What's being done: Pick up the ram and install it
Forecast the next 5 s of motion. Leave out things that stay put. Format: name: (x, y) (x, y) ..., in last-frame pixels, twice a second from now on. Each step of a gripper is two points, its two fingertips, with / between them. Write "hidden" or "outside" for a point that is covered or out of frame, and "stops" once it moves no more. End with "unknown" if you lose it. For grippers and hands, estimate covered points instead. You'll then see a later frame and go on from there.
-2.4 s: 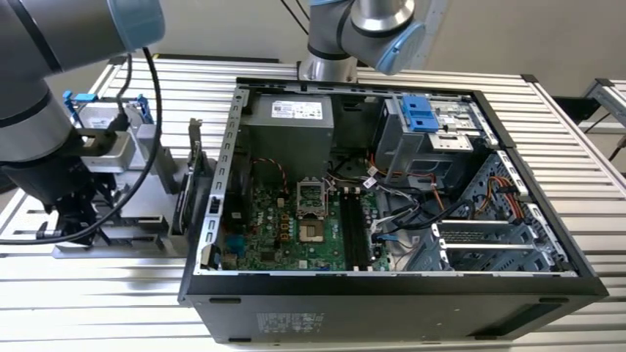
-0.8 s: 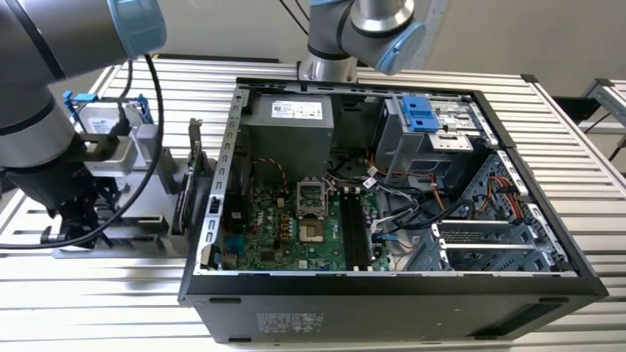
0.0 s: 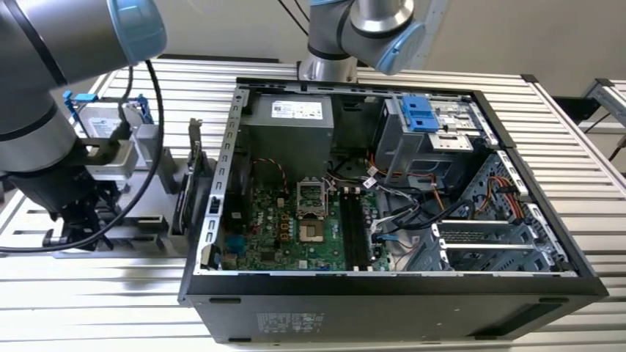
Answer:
gripper: (96, 260)/(115, 208) (97, 261)/(116, 209) (98, 262)/(117, 211) (99, 263)/(117, 212) (100, 264)/(118, 214) (101, 265)/(119, 215) (102, 266)/(119, 215) (102, 266)/(119, 215) (115, 244)/(115, 244) stops

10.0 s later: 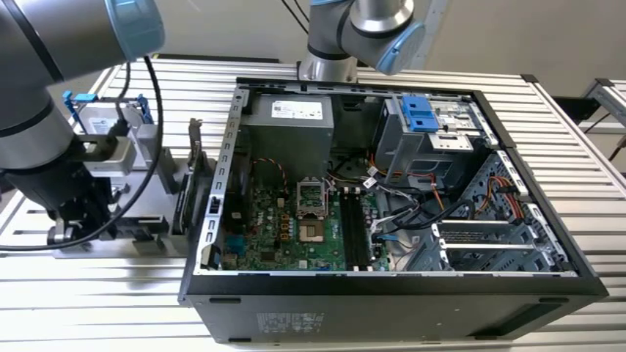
RAM stick: (103, 233) (102, 231) (101, 230) (100, 229) (100, 227) (98, 226) (98, 225) (97, 224) stops
gripper: (108, 236)/(108, 236) (107, 235)/(107, 235) (106, 233)/(106, 233) (105, 232)/(105, 232) (104, 231)/(104, 231) (103, 229)/(103, 229) (102, 228)/(102, 228) (101, 227)/(101, 227) stops

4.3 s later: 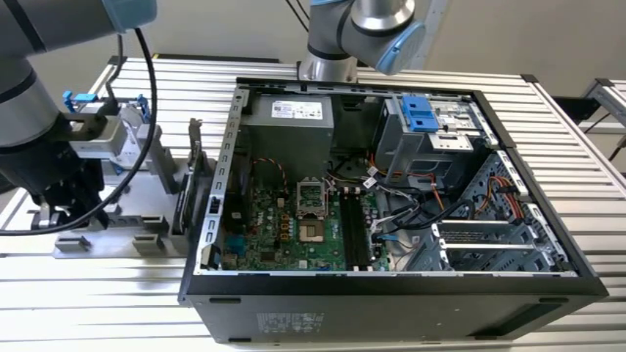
RAM stick: (95, 222) (94, 221) (93, 220) (92, 218) (91, 217) (89, 216) (88, 214) (87, 213) stops
gripper: (100, 225)/(100, 225) (99, 224)/(99, 224) (98, 223)/(98, 223) (97, 221)/(97, 221) (96, 220)/(96, 220) (95, 219)/(95, 219) (94, 218)/(94, 218) (94, 217)/(94, 217) stops

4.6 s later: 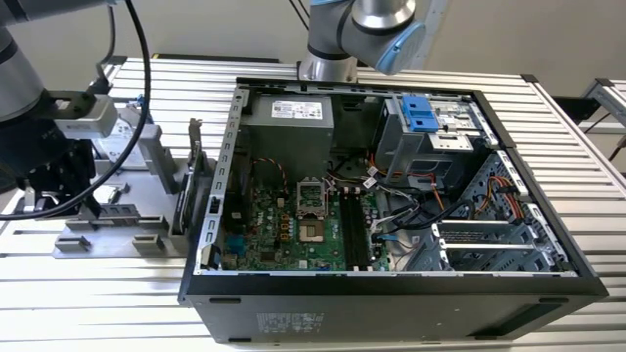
RAM stick: (85, 210) (84, 209) (83, 208) (82, 207) (81, 205) (80, 204) (79, 202) (78, 201) stops
gripper: (92, 214)/(92, 214) (91, 213)/(91, 213) (90, 211)/(90, 211) (88, 210)/(88, 210) (87, 208)/(87, 208) (86, 207)/(86, 207) (85, 205)/(85, 205) (83, 203)/(83, 203) stops

